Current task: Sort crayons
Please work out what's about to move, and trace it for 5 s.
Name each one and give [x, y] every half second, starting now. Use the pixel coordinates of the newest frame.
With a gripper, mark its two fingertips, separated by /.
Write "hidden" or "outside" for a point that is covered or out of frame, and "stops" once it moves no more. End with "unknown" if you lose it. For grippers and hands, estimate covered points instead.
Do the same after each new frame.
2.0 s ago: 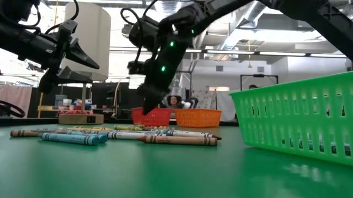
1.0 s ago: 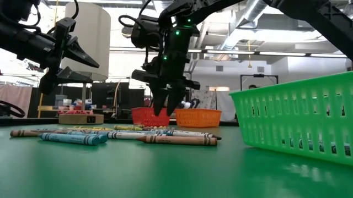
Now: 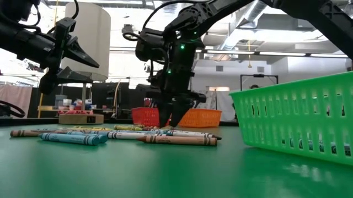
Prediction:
yellow-green crayon: [165, 129] [174, 129] [166, 121] [151, 94] [154, 92] [154, 100] [154, 107] hidden hidden hidden hidden
yellow crayon: [170, 129] [192, 130] [216, 129] [230, 128] [243, 128] hidden hidden hidden hidden hidden hidden
brown crayon: [176, 130] [215, 130] [239, 129] hidden hidden hidden hidden hidden hidden hidden hidden
robot's left gripper: [94, 81]/[100, 68] [94, 81]/[100, 68] [94, 81]/[100, 68] [94, 82]/[99, 68] [92, 84]/[98, 71] [92, 85]/[98, 72] [92, 85]/[98, 72] [92, 85]/[98, 72] [91, 86]/[97, 72] [90, 89]/[96, 76] [89, 89]/[96, 76]
robot's right gripper: [164, 131]/[173, 130] [167, 130]/[167, 130] [155, 118]/[155, 118] [141, 87]/[141, 87] [149, 86]/[149, 86] [148, 101]/[148, 101] [146, 102]/[148, 102] [152, 84]/[155, 85] [226, 75]/[227, 74] [279, 103]/[281, 101] [302, 114]/[302, 113]

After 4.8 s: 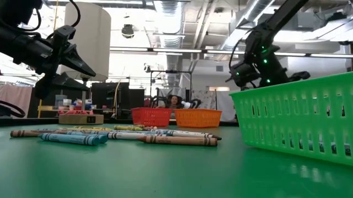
robot's right gripper: [296, 112]/[298, 111] [302, 115]/[302, 115] [304, 116]/[304, 116] [311, 125]/[311, 125] [298, 122]/[298, 122] [315, 119]/[315, 119] [317, 124]/[317, 124] [311, 125]/[311, 125] [316, 123]/[316, 123] [316, 126]/[316, 126] [291, 114]/[291, 114]

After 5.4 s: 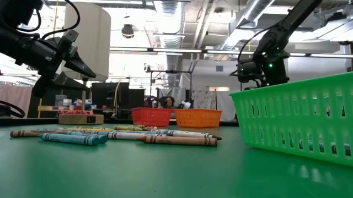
yellow crayon: hidden hidden hidden hidden hidden hidden [241, 128] [232, 128] [228, 128] [230, 128] [231, 128]
robot's right gripper: [283, 119]/[286, 118] [281, 120]/[289, 118] [292, 128]/[300, 125] [286, 124]/[294, 122] [280, 122]/[288, 121] [280, 129]/[288, 128] [284, 129]/[284, 129] [262, 110]/[262, 110] [214, 84]/[214, 84] [197, 99]/[197, 99] [200, 105]/[200, 105]

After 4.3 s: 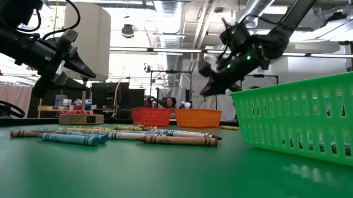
robot's right gripper: [202, 93]/[202, 93] [197, 103]/[197, 103] [200, 105]/[201, 105] [200, 105]/[202, 105] [223, 89]/[225, 89] [247, 101]/[251, 101] [255, 124]/[261, 122] [261, 133]/[265, 133] [264, 133]/[264, 133] [254, 111]/[254, 111] [216, 67]/[216, 67]

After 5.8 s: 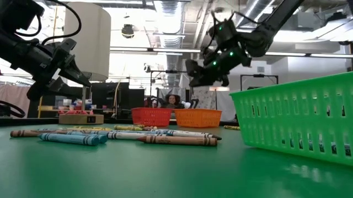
brown crayon: [192, 89] [193, 101] hidden hidden hidden hidden hidden hidden hidden hidden hidden
robot's right gripper: [190, 84]/[191, 84] [192, 100]/[192, 100] [198, 107]/[198, 107] [198, 106]/[198, 106] [200, 107]/[200, 107] [200, 110]/[200, 110] [200, 111]/[200, 111] [199, 110]/[202, 111] [194, 101]/[197, 102] [211, 84]/[214, 85] [236, 96]/[239, 96]

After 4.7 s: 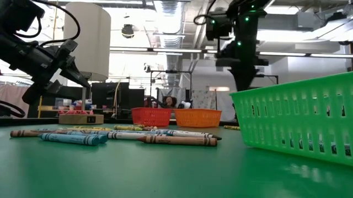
yellow crayon: [233, 128] [233, 128] [233, 128] [233, 128] [233, 128] [233, 128] [232, 128] [231, 119] [230, 109] hidden [200, 83]
robot's left gripper: [81, 98]/[90, 87] [77, 103]/[86, 93] stops
robot's right gripper: [239, 94]/[242, 93] [233, 100]/[240, 99] [235, 124]/[243, 124] [231, 124]/[239, 125] [230, 124]/[239, 124] [230, 127]/[238, 128] [237, 134]/[240, 134] [238, 129]/[238, 129] [237, 111]/[237, 111] [284, 91]/[284, 91] [199, 81]/[199, 81]

